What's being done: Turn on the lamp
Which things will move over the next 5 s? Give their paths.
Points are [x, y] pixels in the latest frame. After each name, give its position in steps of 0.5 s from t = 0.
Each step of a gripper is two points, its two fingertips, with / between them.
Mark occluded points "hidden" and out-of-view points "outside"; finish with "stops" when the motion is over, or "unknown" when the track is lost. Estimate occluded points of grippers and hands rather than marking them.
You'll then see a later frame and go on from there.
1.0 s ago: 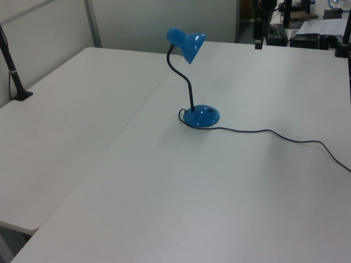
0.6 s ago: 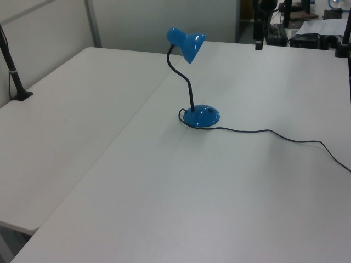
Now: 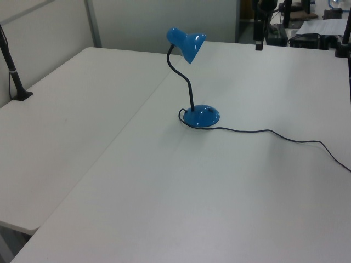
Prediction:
gripper: [265, 36]/[259, 49] [264, 42]/[261, 50] [262, 48]/[262, 48] [251, 58]/[251, 58] [230, 85]/[230, 85] [216, 98]/[216, 98] [212, 104]/[212, 104] [209, 109]/[209, 109] [208, 109]/[208, 109] [212, 98]/[212, 98] [238, 72]/[238, 72]

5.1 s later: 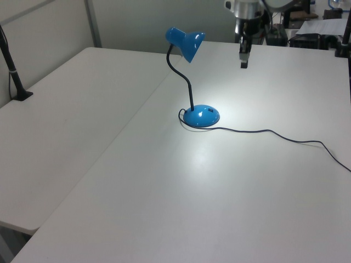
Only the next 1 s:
gripper: [244, 67]/[244, 67] [261, 49]/[261, 49] [266, 44]/[264, 48]

